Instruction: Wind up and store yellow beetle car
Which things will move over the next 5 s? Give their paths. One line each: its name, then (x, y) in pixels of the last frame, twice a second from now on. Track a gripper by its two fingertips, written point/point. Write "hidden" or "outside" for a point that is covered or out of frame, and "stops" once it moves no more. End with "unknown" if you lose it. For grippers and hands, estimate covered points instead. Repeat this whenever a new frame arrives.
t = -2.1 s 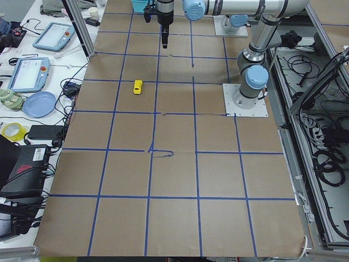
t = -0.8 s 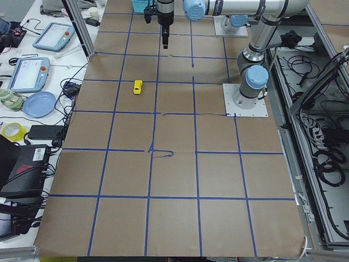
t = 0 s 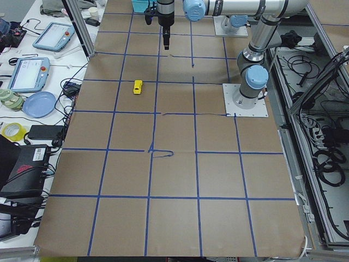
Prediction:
robot's left gripper: (167, 50)/(167, 39) (167, 50)/(167, 39) (168, 50)/(168, 39) (166, 51)/(166, 40) (158, 52)/(156, 41) (155, 59)/(145, 50) (151, 70)/(138, 65) (146, 78)/(132, 75) (146, 85)/(132, 83) (144, 89)/(131, 87) (144, 89)/(131, 88)

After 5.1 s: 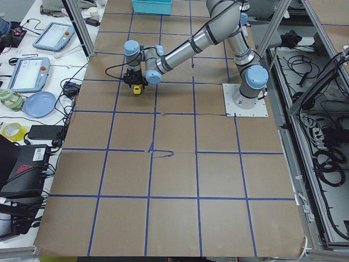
yellow toy beetle car: (138, 87) (137, 83) (136, 80) (137, 78) (138, 76) (138, 79) (137, 84) (135, 90) (134, 96) (133, 100) (132, 103)
robot's left gripper: (144, 89)/(131, 88) (141, 89)/(133, 88) (139, 83)/(133, 82) (141, 76)/(134, 75) (142, 76)/(136, 75) (142, 78)/(135, 78) (140, 83)/(134, 83) (139, 91)/(133, 90) (138, 99)/(131, 98) (138, 104)/(131, 104) (137, 109)/(130, 108)

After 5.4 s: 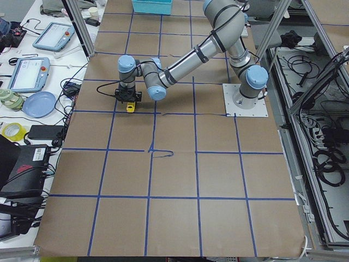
yellow toy beetle car: (131, 105) (131, 105) (131, 105) (131, 105) (131, 104) (130, 104) (130, 94) (132, 87) (136, 82) (136, 86) (135, 90)
robot's left gripper: (135, 106)/(125, 105) (136, 101)/(121, 99) (137, 102)/(123, 100) (140, 103)/(125, 101) (139, 104)/(126, 103) (135, 104)/(129, 103) (134, 93)/(127, 92) (137, 79)/(131, 78) (140, 80)/(134, 79) (139, 84)/(133, 83) (139, 87)/(132, 86)

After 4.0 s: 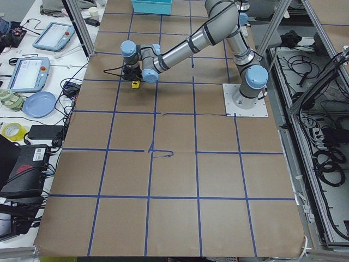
yellow toy beetle car: (136, 82) (136, 86) (135, 90) (134, 94) (133, 99) (133, 103) (136, 81) (139, 59) (142, 37) hidden hidden
robot's left gripper: (140, 80)/(134, 79) (139, 84)/(133, 83) (139, 87)/(132, 87) (138, 93)/(132, 92) (137, 99)/(131, 99) (137, 103)/(131, 103) (139, 100)/(125, 99) (134, 91)/(121, 85) (132, 76)/(125, 64) (144, 63)/(140, 51) (150, 58)/(148, 46)

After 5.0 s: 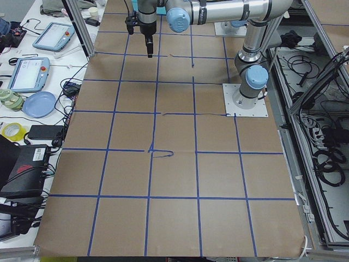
robot's left gripper: (150, 58)/(148, 47) (160, 50)/(160, 39) (163, 50)/(164, 39) stops
robot's right gripper: outside outside outside (148, 10)/(137, 8) (146, 15)/(135, 14) (147, 18)/(136, 17) (148, 19)/(138, 18) (147, 18)/(140, 17) (146, 14)/(141, 13) outside outside

